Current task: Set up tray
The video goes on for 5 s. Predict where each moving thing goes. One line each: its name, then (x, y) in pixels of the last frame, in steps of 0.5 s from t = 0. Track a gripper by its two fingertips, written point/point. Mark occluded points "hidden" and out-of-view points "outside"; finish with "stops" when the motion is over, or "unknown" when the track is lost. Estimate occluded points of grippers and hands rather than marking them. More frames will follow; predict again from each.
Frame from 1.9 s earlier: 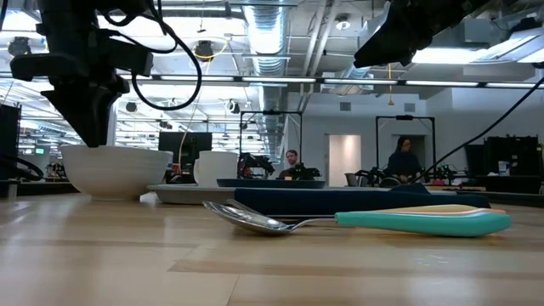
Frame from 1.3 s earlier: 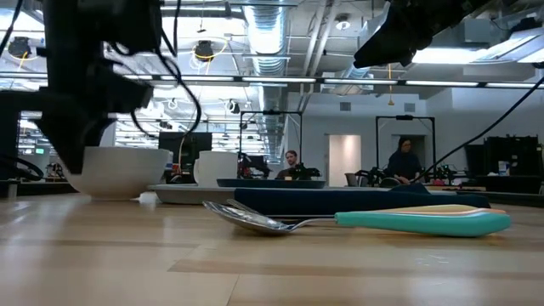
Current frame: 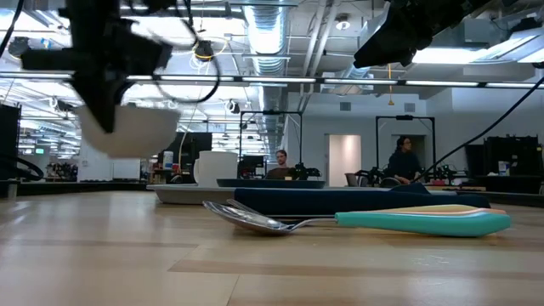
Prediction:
white ribbed bowl: (128, 131) (213, 95) (246, 109) (260, 140) (265, 156) (266, 159) stops
robot's left gripper: (109, 133)/(109, 133) (180, 104)/(180, 104) (224, 116)/(224, 116) (241, 147)/(241, 147) (241, 161)/(241, 161) (242, 161)/(242, 161) (245, 161)/(244, 161) stops
robot's right gripper: (355, 60)/(355, 65) (355, 60)/(355, 66) (355, 61)/(355, 66) (359, 67)/(359, 71) (362, 71)/(361, 75) stops

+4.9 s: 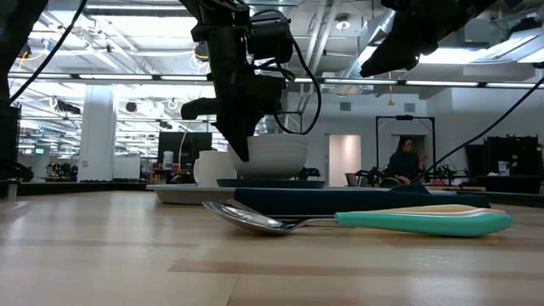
white ribbed bowl: (268, 158) (270, 167) (270, 169) (270, 169) (270, 169) (274, 169) stops
robot's left gripper: (246, 161)/(246, 161) (250, 160)/(243, 161) (247, 160)/(240, 162) (243, 159)/(235, 161) (237, 158)/(229, 161) (246, 146)/(238, 149) (200, 107)/(191, 103) (99, 70)/(80, 56) (177, 4)/outside (162, 57)/(159, 50) (159, 68)/(154, 62)
robot's right gripper: (362, 71)/(361, 75) (362, 71)/(361, 75) (362, 71)/(361, 75) (362, 71)/(361, 75) (362, 71)/(361, 75) (362, 71)/(361, 75) (363, 72)/(362, 76) (379, 83)/(376, 88) (349, 114)/(346, 116) (335, 106)/(332, 111) (426, 161)/(417, 160)

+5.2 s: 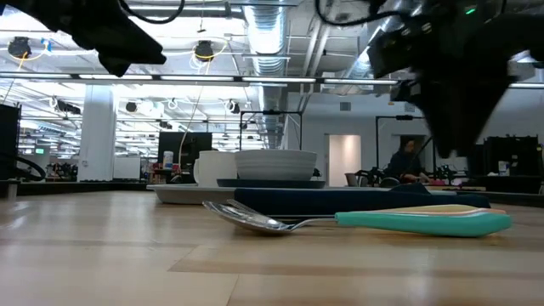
navy cloth napkin: (360, 201) (360, 201) (360, 201) (360, 201) (360, 201) (368, 201) (390, 201) (427, 194) (448, 174) (432, 149) (401, 154)
robot's left gripper: (165, 59)/(162, 52) (180, 14)/(178, 7) (175, 15)/(172, 12) (168, 2)/outside stops
robot's right gripper: (460, 158)/(445, 158) (456, 184)/(459, 184) (420, 201)/(433, 201) (422, 191)/(435, 192) (415, 192)/(442, 193) (421, 222)/(450, 225) (440, 223)/(443, 223) (462, 177)/(462, 177) (463, 150)/(463, 150) (433, 95)/(433, 95) (380, 109)/(380, 109)

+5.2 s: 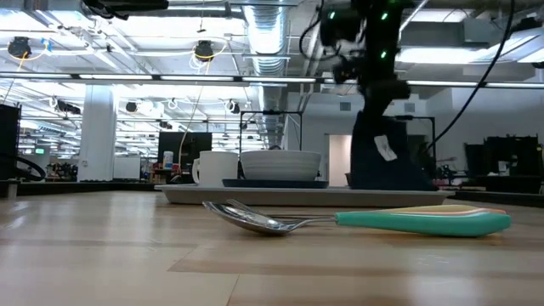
navy cloth napkin: (385, 159) (370, 168) (360, 173) (359, 173) (358, 173) (360, 187) stops
robot's left gripper: (167, 3)/outside (167, 5)/(164, 2) (167, 6)/(164, 2) (167, 7)/(164, 4) (167, 7)/(164, 4) (167, 7)/(164, 4) (167, 7)/(164, 4) (166, 10)/(163, 7) (166, 9)/(163, 6) (163, 8)/(158, 3) (146, 9)/(140, 1)
robot's right gripper: (371, 126)/(371, 126) (360, 161)/(360, 161) (350, 163)/(350, 162) (349, 163)/(348, 161) (349, 163)/(347, 161) (350, 164)/(346, 158) (363, 155)/(361, 150) (345, 116)/(350, 126) (320, 100)/(321, 116) (313, 114)/(312, 126) (328, 162)/(327, 169)

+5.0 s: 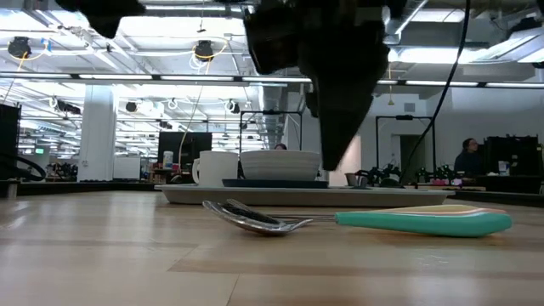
peach-handled fork: (367, 216) (367, 216) (367, 216) (367, 216) (367, 216) (367, 216) (367, 216) (367, 216) (366, 216) (363, 215) (379, 214)
robot's left gripper: (146, 9)/(140, 1) (107, 15)/(95, 7) (101, 21)/(88, 13) stops
robot's right gripper: (328, 162)/(327, 169) (320, 166)/(322, 171) (313, 166)/(316, 170) (312, 168)/(315, 170) (317, 186)/(319, 187) (323, 200)/(323, 199) (325, 205)/(326, 204) (322, 205)/(322, 203) (317, 240)/(318, 236) (324, 246)/(324, 241) (328, 243)/(328, 243)

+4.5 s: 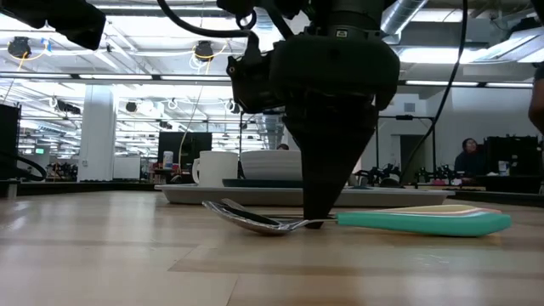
peach-handled fork: (363, 215) (379, 214) (396, 212) (410, 196) (420, 159) (431, 121) (428, 63) (415, 40) (398, 88) (381, 136) (371, 165)
teal-handled spoon: (359, 221) (366, 222) (373, 223) stops
robot's right gripper: (324, 246)/(324, 241) (328, 243)/(328, 243) (328, 242)/(328, 241) (355, 211)/(355, 210) (352, 181)/(352, 181) (364, 150)/(364, 150) (358, 63)/(358, 63) (358, 37)/(359, 38) (346, 86)/(347, 86) (351, 151)/(353, 151) (354, 178)/(356, 178)

